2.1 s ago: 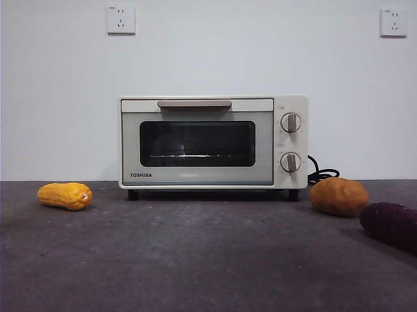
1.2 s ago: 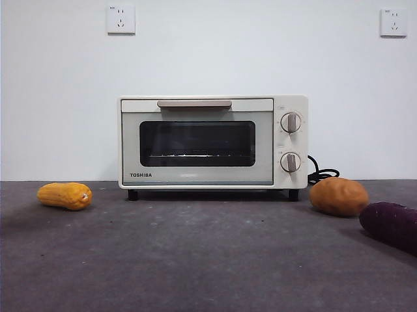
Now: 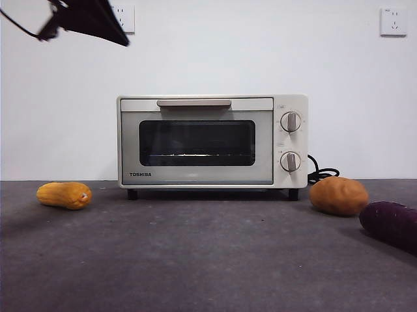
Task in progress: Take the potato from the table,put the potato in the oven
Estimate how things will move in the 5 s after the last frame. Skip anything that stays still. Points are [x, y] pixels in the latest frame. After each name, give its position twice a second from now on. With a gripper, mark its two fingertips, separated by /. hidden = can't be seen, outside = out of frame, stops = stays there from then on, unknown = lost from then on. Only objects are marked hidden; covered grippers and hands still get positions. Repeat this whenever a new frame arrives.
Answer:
oven door with glass window: [197, 142] [197, 142] [197, 142] [197, 142] [197, 142] [196, 142] [195, 142] [194, 148] [192, 158] [191, 171] [190, 193]
left gripper: [126, 46]/[130, 43] [159, 64]/[162, 61] [173, 88]/[176, 85] [173, 101]/[177, 98] [174, 102]/[177, 99] [173, 104]/[176, 102] [170, 106]/[173, 104] [172, 123]/[176, 121] [178, 148]/[183, 147] [173, 172]/[177, 171] [162, 193]/[167, 192]

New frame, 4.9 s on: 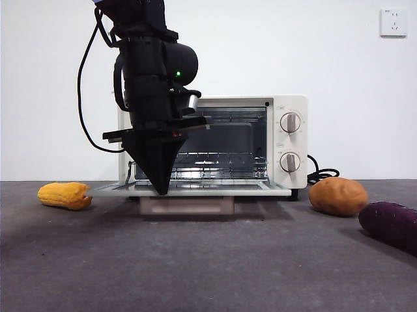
brown potato: [339, 197] [339, 197] [339, 197] [339, 197] [339, 197] [334, 175] [322, 125] [242, 87] [199, 113] [199, 130] [202, 139]
left gripper: [162, 195]/[166, 194] [166, 176]/[171, 175] [139, 3]/[145, 2] outside outside outside outside outside outside outside outside
right gripper: outside outside [377, 13]/[415, 35] [329, 96]/[381, 110] [316, 162]/[366, 167] [308, 176]/[358, 177] [300, 126]/[347, 130] [221, 87]/[264, 100] [180, 115]/[217, 126] [182, 135]/[216, 141] [185, 144]/[218, 150]

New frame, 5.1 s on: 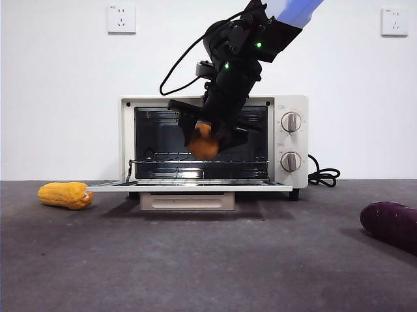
oven door with glass window: [190, 190] [190, 190] [190, 190] [190, 190] [190, 190] [190, 190] [191, 177] [193, 153] [194, 145] [196, 143] [197, 142]
brown potato: [203, 141] [197, 142] [193, 144] [193, 144] [193, 144] [193, 144] [194, 142] [195, 138] [195, 138] [196, 140] [197, 141]
left gripper: outside outside outside [20, 127]/[27, 123] [58, 185]/[62, 181] [84, 208]/[88, 205] [99, 188]/[102, 186] [114, 148]/[117, 146] [119, 132]/[121, 130] [120, 117]/[122, 114] [122, 106]/[124, 104]
right gripper: [186, 146]/[218, 151] [180, 147]/[226, 156] [177, 135]/[233, 136] outside outside outside outside outside outside outside outside

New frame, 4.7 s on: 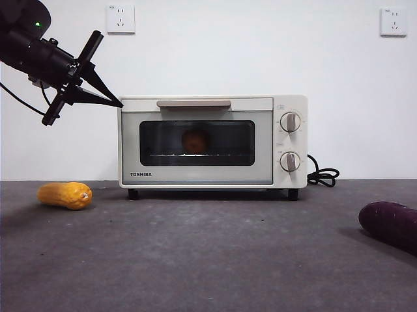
left gripper: [121, 108]/[123, 105] [123, 106]/[125, 103] [114, 76]/[116, 73] [76, 28]/[79, 25] outside outside outside outside outside outside outside

